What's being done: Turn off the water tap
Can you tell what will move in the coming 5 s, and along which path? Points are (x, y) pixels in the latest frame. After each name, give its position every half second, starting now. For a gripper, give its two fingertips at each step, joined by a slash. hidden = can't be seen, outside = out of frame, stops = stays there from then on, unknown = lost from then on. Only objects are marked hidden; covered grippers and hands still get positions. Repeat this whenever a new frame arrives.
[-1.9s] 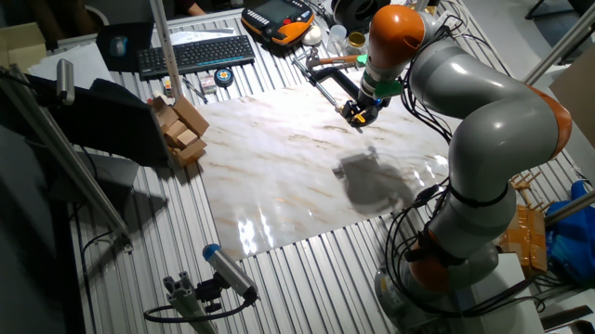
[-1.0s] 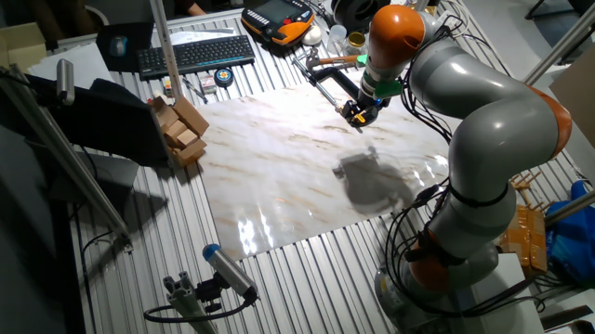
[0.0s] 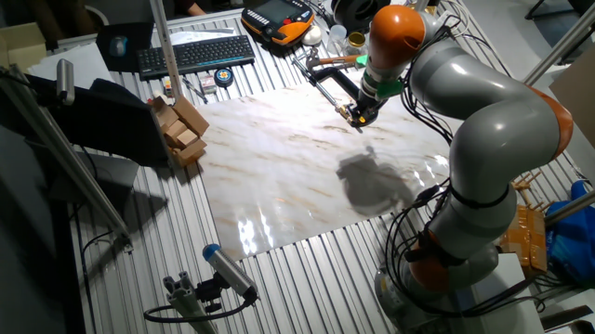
gripper: (353, 122)/(365, 118) (358, 121)/(360, 120) (358, 122)/(358, 122) stops

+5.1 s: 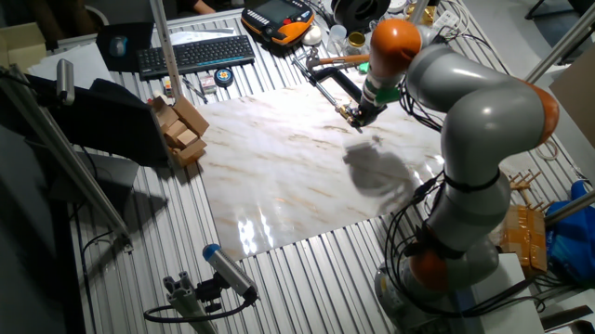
gripper: (361, 124)/(361, 124) (362, 111)/(362, 111) (364, 108)/(364, 108) (366, 109)/(366, 109) (367, 111)/(367, 111) stops

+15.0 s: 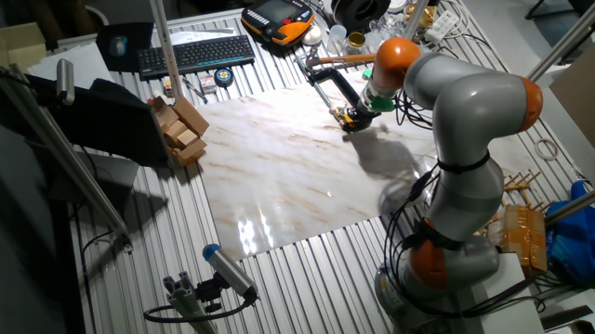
gripper: (355, 123)/(355, 123) (352, 124)/(352, 124) (351, 125)/(351, 125) (350, 125)/(350, 125) (347, 127)/(347, 127) (346, 128)/(346, 128) (350, 126)/(350, 126) (343, 129)/(343, 129) (336, 131)/(336, 131) (334, 132)/(334, 132) (331, 133)/(331, 133)

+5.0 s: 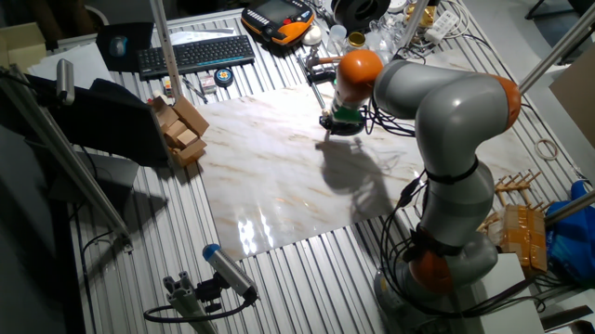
gripper: (331, 133)/(331, 133) (328, 133)/(328, 133) (326, 131)/(326, 131) (325, 130)/(325, 130) (325, 129)/(325, 129) (325, 130)/(325, 130) (325, 130)/(325, 130) (322, 129)/(322, 129) (320, 127)/(320, 127) stops

